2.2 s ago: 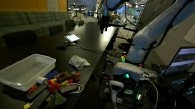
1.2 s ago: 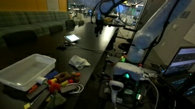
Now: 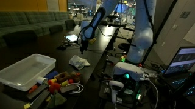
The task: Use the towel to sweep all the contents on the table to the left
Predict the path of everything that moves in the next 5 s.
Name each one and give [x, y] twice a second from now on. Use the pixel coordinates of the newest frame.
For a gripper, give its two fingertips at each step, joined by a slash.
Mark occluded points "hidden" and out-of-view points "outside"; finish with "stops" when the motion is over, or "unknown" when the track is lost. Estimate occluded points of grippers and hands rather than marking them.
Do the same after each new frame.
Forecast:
white towel: [79, 62] [79, 62] [79, 62] [79, 63] [80, 63] [81, 63] [85, 63] [89, 65] [91, 69] [89, 74] [87, 77]
gripper: [86, 50]/[82, 54] [83, 53]/[79, 57] [81, 56]/[77, 59] [81, 59]/[77, 62] [80, 61]/[78, 63] [81, 62]/[81, 63] [85, 62]/[84, 62] [90, 64]/[90, 65] [92, 68]/[92, 68] [89, 73]/[89, 74] [87, 77]/[87, 77]

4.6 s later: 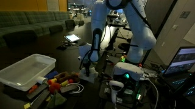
white towel: [89, 75] [86, 78] [83, 81] [80, 86] [77, 90] [74, 95] [78, 90] [86, 78] [87, 68] [85, 64] [82, 68]
brown plush toy: [66, 78] [66, 78] [63, 78] [60, 80] [60, 81] [59, 83] [59, 84] stops
red plush radish with green leaves: [56, 95] [56, 95] [53, 96] [49, 99] [44, 102] [39, 105] stops
white cable: [75, 88] [75, 88] [73, 91] [69, 95] [65, 99] [60, 103] stops
grey eraser block: [69, 89] [69, 89] [67, 91] [64, 95] [61, 99] [57, 103] stops
grey eraser block: [37, 92] [37, 92] [35, 93] [32, 95] [30, 96] stops
grey eraser block: [40, 100] [40, 100] [38, 102] [34, 104] [32, 106] hidden hidden hidden hidden hidden hidden
small white cup: [42, 81] [42, 81] [41, 81] [39, 81] [38, 82] stops
yellow tub with orange lid: [52, 81] [52, 81] [50, 82] [48, 83] [46, 83] stops
yellow tub: [65, 84] [64, 84] [61, 86] [57, 89] [54, 92] [50, 95] stops
gripper: [88, 74]/[88, 74] [86, 77]/[86, 78] [80, 80]/[80, 80] [78, 84]/[78, 84] [75, 89]/[75, 89] [72, 93]/[72, 94] [77, 89]/[77, 89] [86, 76]/[86, 76] [89, 67]/[89, 67] [85, 61]/[85, 61] [82, 67]/[82, 67]

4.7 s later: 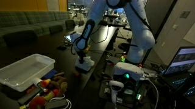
white towel: [84, 64] [80, 70] [72, 78] [64, 88] [55, 96] [50, 93] [57, 79] [68, 66] [71, 62] [69, 65] [67, 68]
brown plush toy: [60, 84] [60, 85] [56, 87] [48, 96] [36, 102] [33, 102] [35, 101] stops
grey eraser block: [29, 96] [29, 96] [28, 96] [19, 101] [10, 105] [7, 107] stops
small white cup: [38, 82] [38, 82] [37, 82] [31, 86] [23, 91] [20, 92] stops
yellow tub with orange lid: [46, 83] [46, 83] [44, 83] [37, 89] [27, 96] [23, 99] stops
yellow tub: [49, 96] [49, 96] [47, 98] [39, 105] hidden hidden hidden hidden hidden hidden hidden
gripper: [84, 62]/[84, 62] [80, 71]/[80, 71] [69, 78]/[69, 78] [60, 86]/[59, 86] [51, 97]/[51, 97] [44, 92]/[44, 92] [54, 77]/[54, 77] [68, 64]/[67, 64] [70, 61]/[70, 61] [67, 63]/[67, 63] [63, 68]/[63, 68]

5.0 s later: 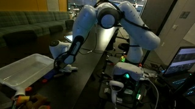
white towel: [67, 68] [61, 77] [56, 86] [50, 96] [43, 104] [38, 102] [46, 87] [50, 80] [50, 82] [47, 87] [42, 96]
brown plush toy: [36, 101] [36, 101] [35, 103] [35, 104] hidden hidden [26, 108] [26, 108] [26, 108] [26, 108] hidden
blue sponge: [50, 74] [43, 82] [35, 89] [27, 95] [22, 99] [23, 97] [26, 94] [27, 93] [27, 93] [25, 94] [18, 97]
small white cup: [20, 92] [19, 92] [17, 93] [13, 95] [10, 95] [8, 95] [8, 95] [8, 95] [8, 95] [7, 95] [3, 95]
yellow tub with orange lid: [23, 99] [23, 99] [21, 100] [18, 102] [13, 104] [11, 104] [13, 104] [13, 104] [13, 104] [13, 104] [12, 105]
gripper: [63, 68]/[63, 68] [57, 75]/[57, 75] [50, 86]/[50, 86] [43, 96]/[43, 96] [35, 103]/[35, 104] [30, 102]/[29, 102] [42, 84]/[41, 84] [49, 75]/[49, 75] [48, 77]/[47, 78] [44, 83]/[44, 84] [36, 95]/[35, 95]

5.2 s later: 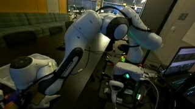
white towel: [40, 101] [33, 106] [25, 94] [37, 69] [41, 55] [39, 53] [35, 60] [31, 67] [29, 71] stops
blue sponge: [15, 98] [12, 102] [16, 100] [18, 100] stops
gripper: [33, 101]/[33, 101] [25, 107]/[24, 107] [19, 91]/[18, 91] [34, 67]/[34, 68] [40, 53]/[39, 54] [37, 51]/[37, 51] [31, 52]/[30, 53] [31, 50]/[23, 53] [39, 41]/[31, 45] [57, 35]/[51, 39] [69, 36]/[64, 40]

